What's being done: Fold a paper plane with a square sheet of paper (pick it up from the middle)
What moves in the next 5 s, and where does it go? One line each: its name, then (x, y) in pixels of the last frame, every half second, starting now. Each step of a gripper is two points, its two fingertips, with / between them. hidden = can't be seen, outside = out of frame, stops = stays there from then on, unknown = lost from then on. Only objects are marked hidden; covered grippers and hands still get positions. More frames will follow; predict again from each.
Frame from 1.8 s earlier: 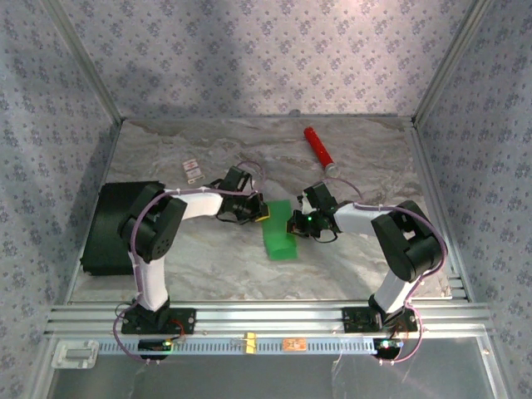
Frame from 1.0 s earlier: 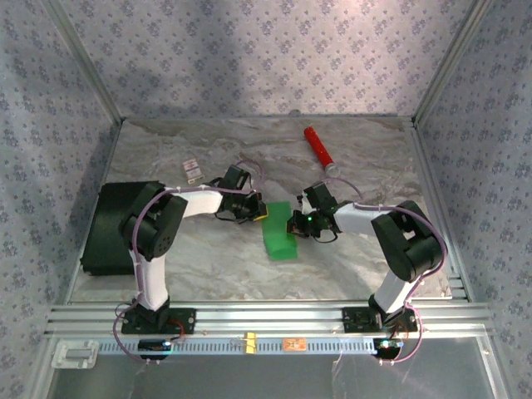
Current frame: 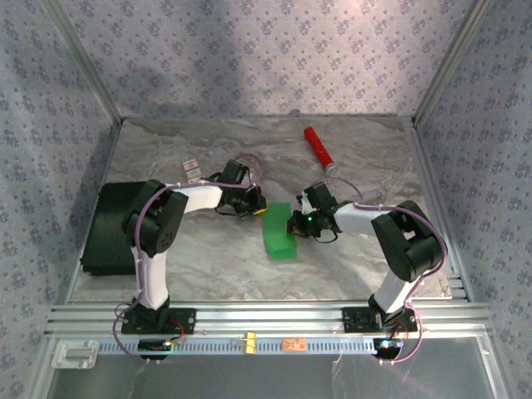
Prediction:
robot's left gripper: (266, 209)/(266, 209) (267, 207)/(267, 207) (264, 203)/(264, 203) (259, 197)/(259, 197) (269, 220)/(270, 220) (273, 231)/(274, 231) (271, 242)/(271, 242) (269, 239)/(270, 239) (272, 247)/(272, 246) (268, 250)/(268, 249) (275, 249)/(275, 248)

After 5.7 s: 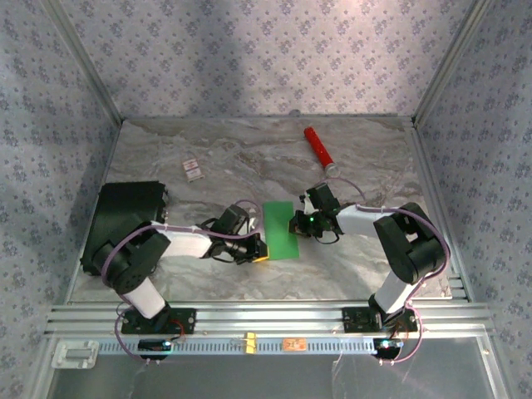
robot's left gripper: (268, 256)/(268, 256) (275, 247)/(276, 247) (272, 256)/(273, 256) (268, 262)/(269, 262) (263, 241)/(264, 240) (273, 219)/(274, 218) (273, 213)/(275, 212) (272, 216)/(274, 215) stops
robot's right gripper: (290, 230)/(291, 230) (290, 230)/(291, 230) (291, 230)/(291, 230) (290, 230)/(291, 230) (290, 225)/(292, 226) (298, 233)/(304, 236) (292, 240)/(302, 244) (289, 244)/(300, 249) (285, 239)/(293, 244) (286, 234)/(291, 238) (290, 232)/(291, 233)

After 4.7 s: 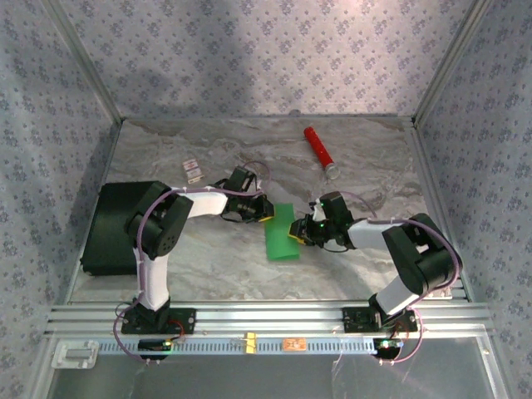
robot's left gripper: (272, 217)/(274, 216) (272, 210)/(282, 207) (260, 219)/(273, 220) (273, 238)/(288, 250) (280, 240)/(296, 262) (283, 237)/(296, 258) (286, 242)/(293, 252) (290, 247)/(290, 247) (282, 239)/(282, 239) stops
robot's right gripper: (288, 233)/(291, 235) (291, 231)/(292, 231) (292, 227)/(294, 229) (292, 225)/(293, 226) (293, 227)/(294, 228) (293, 226)/(294, 227) (293, 226)/(294, 227) (293, 226)/(295, 227) (302, 219)/(307, 224) (295, 233)/(296, 233) (291, 233)/(292, 234)

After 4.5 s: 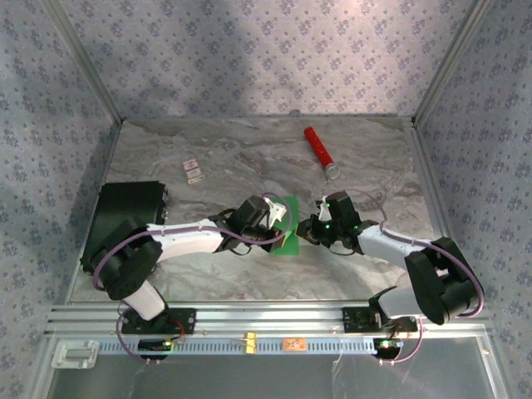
robot's right gripper: (295, 232)/(296, 233) (291, 233)/(292, 234) (291, 233)/(292, 234) (293, 235)/(294, 236) (296, 242)/(297, 243) (302, 241)/(304, 242) (293, 235)/(295, 236) (291, 232)/(292, 233) (291, 233)/(292, 234) (294, 238)/(295, 239) (299, 242)/(300, 242)

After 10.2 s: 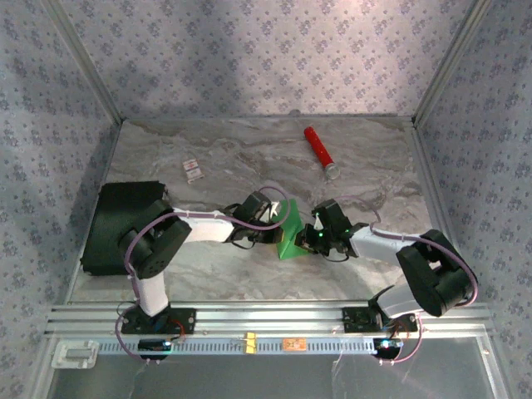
robot's right gripper: (295, 243)/(297, 244) (299, 245)/(300, 246) (300, 245)/(301, 245) (300, 244)/(301, 245) (300, 244)/(301, 245) (300, 244)/(301, 245) (300, 244)/(302, 245) (297, 233)/(297, 234) (291, 229)/(291, 229) (293, 233)/(294, 233) (298, 226)/(298, 226)

